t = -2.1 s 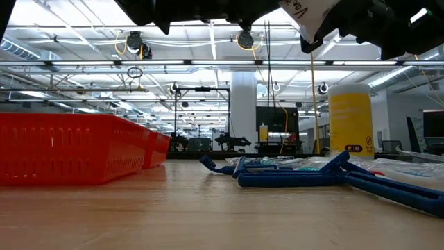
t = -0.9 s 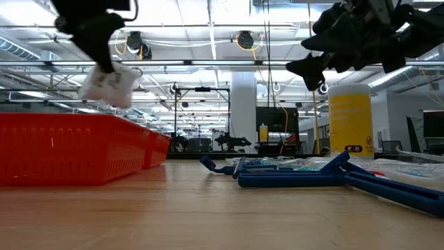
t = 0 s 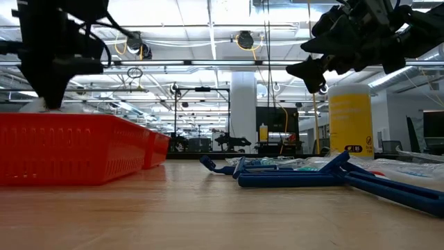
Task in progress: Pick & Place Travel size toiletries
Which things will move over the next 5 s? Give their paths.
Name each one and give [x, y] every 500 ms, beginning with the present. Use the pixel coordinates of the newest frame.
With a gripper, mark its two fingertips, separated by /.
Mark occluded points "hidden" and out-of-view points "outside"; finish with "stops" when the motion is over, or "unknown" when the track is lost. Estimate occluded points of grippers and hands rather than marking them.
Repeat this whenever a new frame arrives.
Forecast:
small wrapped toothpaste tube: [281, 160] [281, 160] [281, 160] [281, 160] [281, 160] [281, 160] [281, 160] [281, 160] [274, 139] [266, 110] [253, 61]
robot's left gripper: [49, 108]/[49, 108] [50, 141]/[52, 142] [50, 140]/[56, 142] [43, 111]/[63, 123] [75, 80]/[93, 90] [131, 35]/[136, 27] [142, 44]/[143, 35] [141, 52]/[147, 45] [150, 60]/[159, 52] [179, 62]/[189, 56] [227, 39]/[230, 25]
robot's right gripper: [300, 46]/[286, 68] [300, 47]/[287, 68] [300, 48]/[287, 69] [300, 48]/[287, 69] [301, 51]/[288, 73] [288, 116]/[296, 120] [279, 157]/[291, 156] [291, 168]/[302, 165] [293, 165]/[295, 165] [256, 102]/[257, 103] [248, 50]/[248, 52]

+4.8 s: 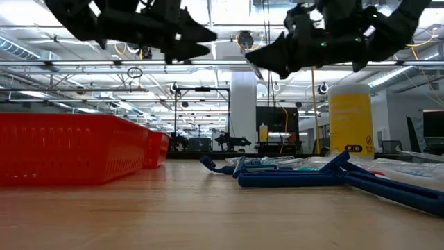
small wrapped toothpaste tube: [253, 64] [254, 55] [255, 56] [249, 47] [185, 80] [136, 114] [133, 123] hidden hidden hidden hidden
robot's left gripper: [213, 49]/[219, 36] [250, 44]/[254, 29] [252, 46]/[255, 37] [250, 40]/[251, 39] [178, 79]/[179, 77] [148, 106]/[151, 105] [137, 127]/[146, 125] [144, 118]/[156, 113] [174, 75]/[184, 68] stops
robot's right gripper: [247, 57]/[247, 59] [248, 48]/[248, 50] [249, 49]/[248, 51] [250, 64]/[250, 69] [266, 76]/[268, 82] [272, 78]/[273, 83] [272, 79]/[273, 83] [280, 106]/[280, 109] [292, 146]/[284, 146] [294, 157]/[285, 156] [295, 169]/[288, 168]

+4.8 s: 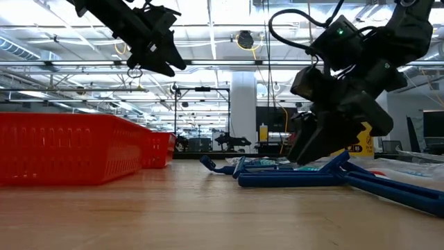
small wrapped toothpaste tube: [289, 165] [287, 165] [287, 161] [274, 96] [264, 37] [264, 37] [265, 37] [265, 39] [263, 41] [225, 60] [144, 114]
robot's left gripper: [176, 75]/[186, 69] [176, 76]/[185, 70] [177, 77]/[186, 72] [205, 63]/[211, 57] [250, 32]/[253, 20] [249, 33]/[253, 21] [254, 34]/[259, 21] [263, 35]/[268, 23] [265, 36]/[266, 35] [226, 55]/[227, 54] [152, 111]/[154, 110]
robot's right gripper: [297, 161]/[289, 160] [292, 178]/[286, 176] [284, 157]/[283, 157] [255, 62]/[255, 63] [261, 39]/[261, 40] [261, 39]/[261, 40] [261, 38]/[261, 39] [261, 41]/[261, 41] [260, 47]/[260, 48] [261, 77]/[262, 81] [262, 83]/[264, 87]

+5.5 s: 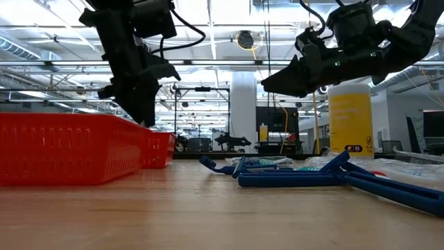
small wrapped toothpaste tube: [271, 162] [271, 162] [271, 162] [271, 162] [271, 162] [270, 162] [267, 160] [262, 137] [250, 78] [252, 58] [267, 25]
robot's left gripper: [146, 127]/[152, 126] [144, 122]/[159, 120] [200, 67]/[209, 59] [202, 65]/[212, 57] [200, 69]/[209, 62] [199, 70]/[209, 63] [198, 72]/[208, 65] [198, 72]/[208, 65] [199, 73]/[209, 66] [220, 70]/[227, 62] [227, 47]/[232, 34]
robot's right gripper: [263, 84]/[264, 89] [269, 106]/[269, 109] [296, 140]/[289, 141] [289, 158]/[282, 157] [295, 160]/[285, 160] [288, 163]/[280, 162] [284, 175]/[282, 175] [270, 130]/[269, 130] [257, 80]/[256, 81] [256, 72]/[255, 73] [271, 39]/[270, 42]

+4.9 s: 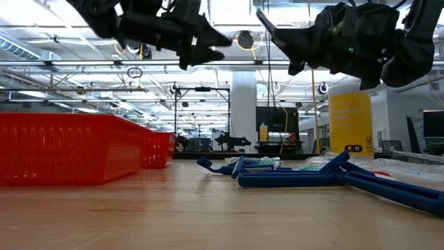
small wrapped toothpaste tube: [268, 26] [266, 24] [265, 24] [263, 24] [260, 26] [226, 48] [148, 105] [148, 132] hidden hidden hidden
robot's left gripper: [226, 55]/[232, 43] [254, 34]/[259, 19] [263, 21]/[269, 7] [263, 21]/[268, 12] [266, 17]/[267, 15] [236, 48]/[237, 47] [143, 111]/[144, 110] [145, 131]/[152, 129] [151, 124]/[162, 121] [196, 86]/[206, 76] [198, 76]/[207, 66]
robot's right gripper: [273, 36]/[271, 38] [269, 32]/[268, 34] [268, 36]/[267, 38] [266, 28]/[264, 30] [265, 27]/[264, 30] [259, 58]/[258, 68] [259, 62]/[258, 71] [259, 64]/[258, 74] [265, 119]/[262, 122] [281, 160]/[277, 158] [275, 168]/[271, 168]

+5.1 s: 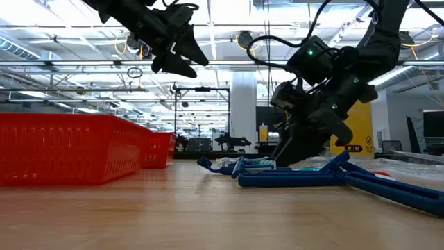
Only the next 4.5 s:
small wrapped toothpaste tube: [258, 164] [262, 151] [258, 100] [268, 47] [268, 29] [267, 23] [262, 25] [259, 28] [220, 55] [162, 101]
robot's left gripper: [198, 76]/[207, 65] [198, 76]/[207, 65] [199, 81]/[208, 71] [222, 57]/[231, 46] [255, 25]/[262, 9] [256, 23]/[263, 8] [257, 20]/[262, 8] [259, 17]/[260, 15] [229, 45]/[230, 44] [170, 94]/[172, 94]
robot's right gripper: [275, 169]/[272, 168] [275, 151]/[274, 151] [268, 105]/[268, 105] [273, 56]/[273, 57] [273, 42]/[273, 43] [269, 27]/[268, 28] [264, 33]/[263, 34] [261, 35]/[261, 36] [259, 68]/[258, 76] [260, 80]/[260, 87]

